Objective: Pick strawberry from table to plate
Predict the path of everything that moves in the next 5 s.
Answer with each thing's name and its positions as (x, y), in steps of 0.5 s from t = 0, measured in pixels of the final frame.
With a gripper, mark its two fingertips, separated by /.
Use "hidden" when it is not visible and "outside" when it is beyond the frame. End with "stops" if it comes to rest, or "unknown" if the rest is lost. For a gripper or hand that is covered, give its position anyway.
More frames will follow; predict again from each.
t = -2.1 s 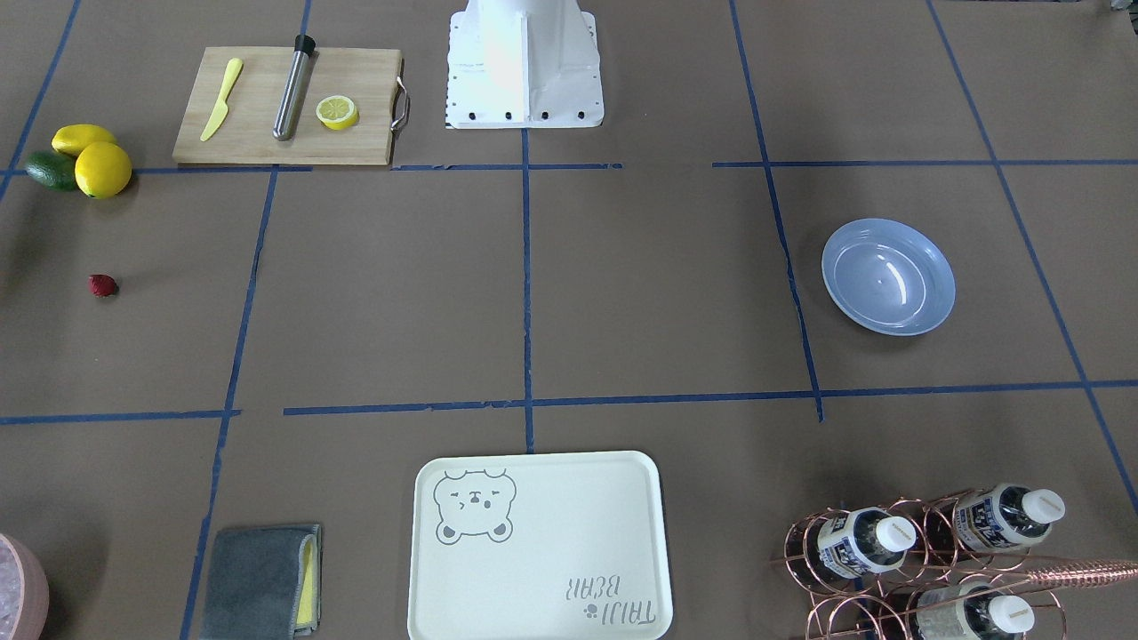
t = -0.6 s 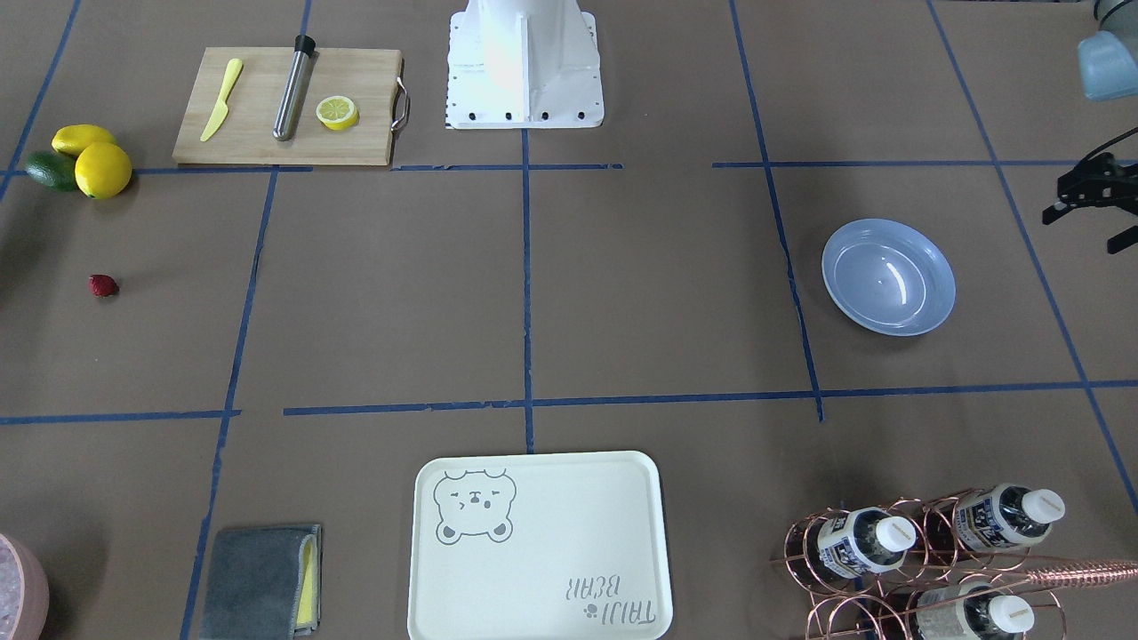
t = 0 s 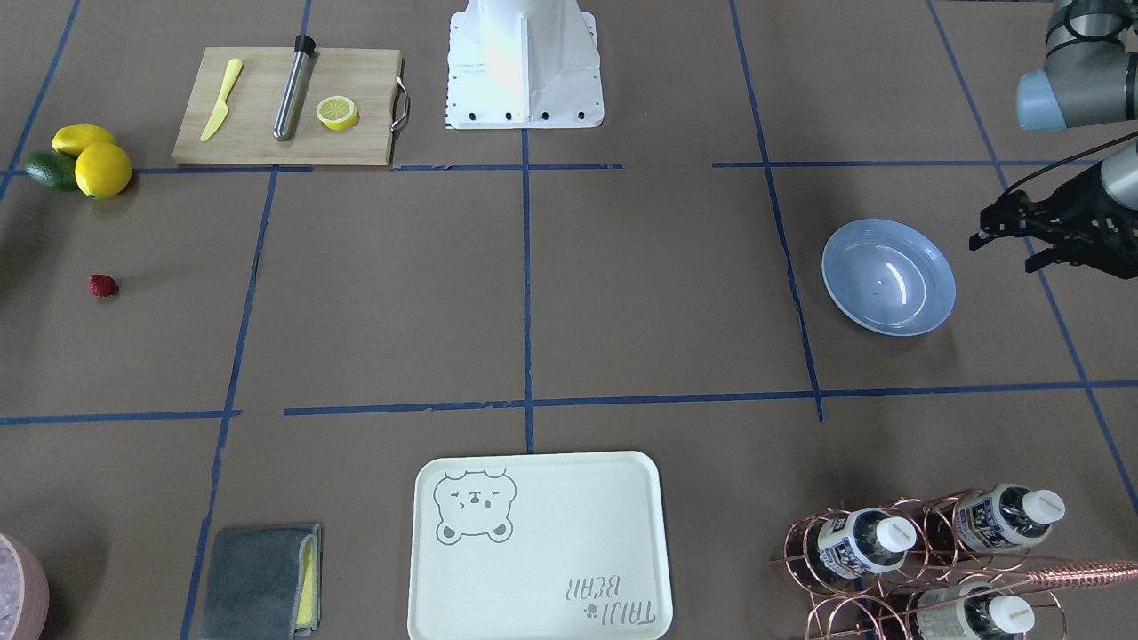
blue plate: (887, 277) (887, 277) (871, 275) (813, 267) (755, 259) (639, 247) (504, 240) (513, 256) (518, 260) stops
robot's left gripper: (1003, 272)/(951, 259) (975, 285)/(929, 275) (957, 290)/(920, 282) (929, 285)/(927, 285) (874, 267)/(871, 266) (684, 252)/(681, 251) (557, 243)/(554, 242) (578, 258)/(576, 257) (583, 260)/(581, 260) (598, 267)/(570, 262) (638, 258)/(584, 245)

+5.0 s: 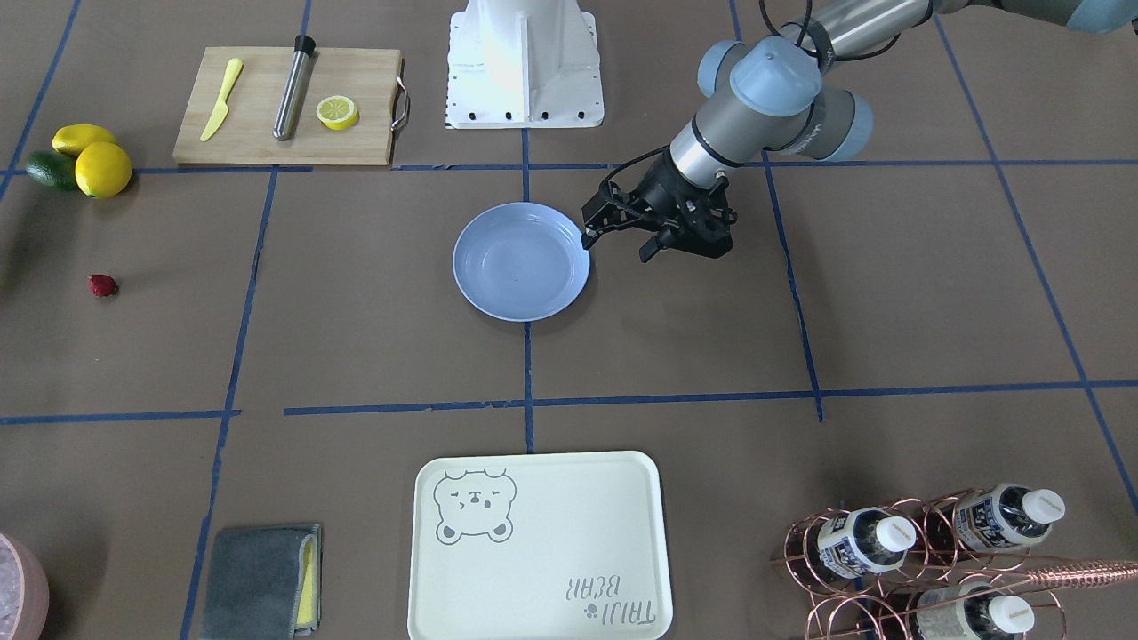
red strawberry: (103, 284) (103, 284) (103, 284) (103, 284) (103, 284) (106, 281) (160, 275) (292, 265) (406, 255) (476, 245) (521, 242)
robot's left gripper: (638, 258)/(584, 245) (651, 252)/(597, 239) (652, 251)/(598, 237) (655, 251)/(601, 238) (658, 250)/(604, 237) (662, 248)/(609, 235) (673, 247)/(620, 234) (714, 252)/(660, 236) (746, 251)/(692, 234) (759, 250)/(706, 234) (761, 249)/(707, 234)
robot's right gripper: outside (52, 292)/outside (92, 289)/(30, 301) (114, 284)/(55, 295) (112, 291)/(81, 297) (115, 290)/(94, 295) (164, 284)/(143, 290) (327, 274)/(307, 281) (481, 234)/(460, 238) (538, 243)/(517, 244) (530, 253)/(509, 252)

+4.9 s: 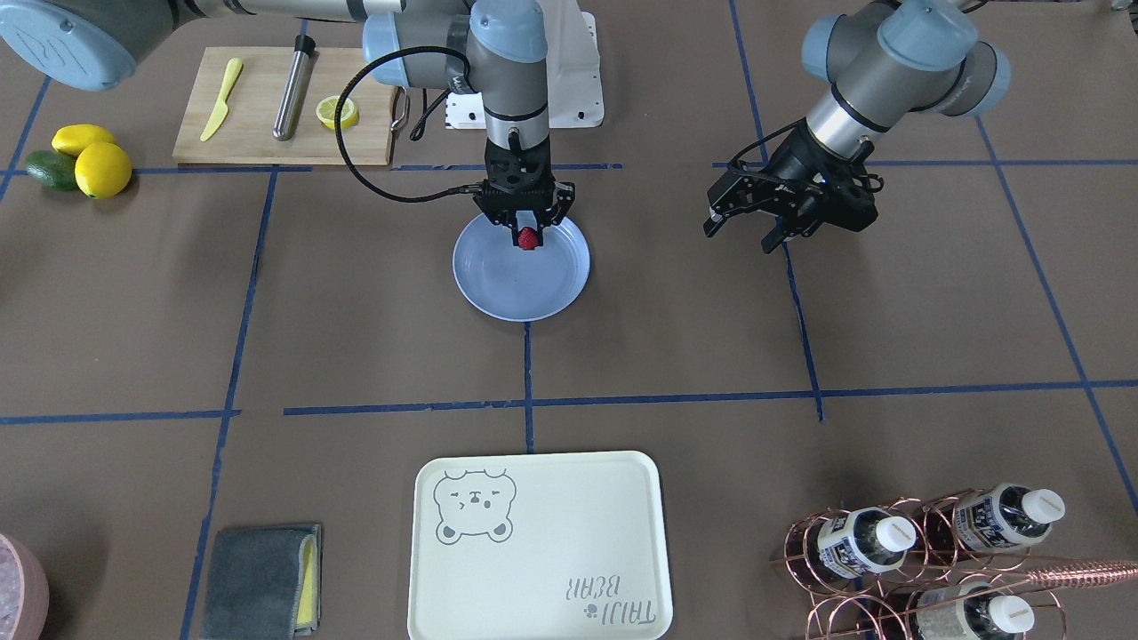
red strawberry: (526, 238) (518, 249) (516, 257) (519, 262) stops
robot's left gripper: (761, 250)/(707, 234) (761, 250)/(707, 234) (761, 250)/(708, 234) (762, 250)/(708, 235) (762, 251)/(708, 235) (762, 251)/(708, 236) (773, 251)/(719, 236) (917, 249)/(858, 227) outside/(1083, 210) outside outside
robot's right gripper: (532, 251)/(511, 251) (528, 260)/(507, 260) (523, 268)/(502, 267) (525, 273)/(504, 272) (529, 276)/(508, 276) (533, 276)/(502, 275) (527, 268)/(465, 265) (363, 274)/(291, 277) (91, 277)/(3, 289) outside outside

